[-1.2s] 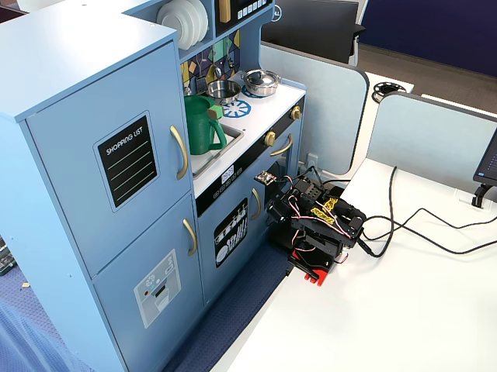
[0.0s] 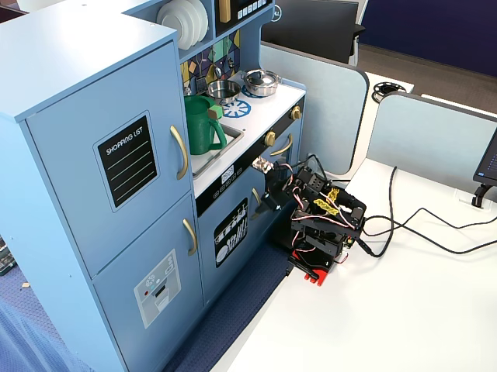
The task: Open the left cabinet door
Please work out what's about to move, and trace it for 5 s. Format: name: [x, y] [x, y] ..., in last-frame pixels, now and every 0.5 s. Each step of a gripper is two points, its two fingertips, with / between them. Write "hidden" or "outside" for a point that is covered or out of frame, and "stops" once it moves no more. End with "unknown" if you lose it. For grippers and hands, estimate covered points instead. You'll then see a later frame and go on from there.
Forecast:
blue cabinet door with shopping list: [117, 151] [117, 151] [117, 151] [117, 151] [117, 151] [126, 157] [132, 160] [138, 168] [144, 176] [148, 181] [148, 183]
black robot gripper: [251, 216]/[252, 219] [225, 183]/[224, 191] [207, 164]/[205, 175] [193, 157]/[192, 169] [180, 158]/[179, 171] [194, 158]/[196, 173] [217, 153]/[217, 167] [218, 172]/[219, 187] [219, 191]/[221, 206] [219, 194]/[220, 207] [225, 183]/[225, 191]

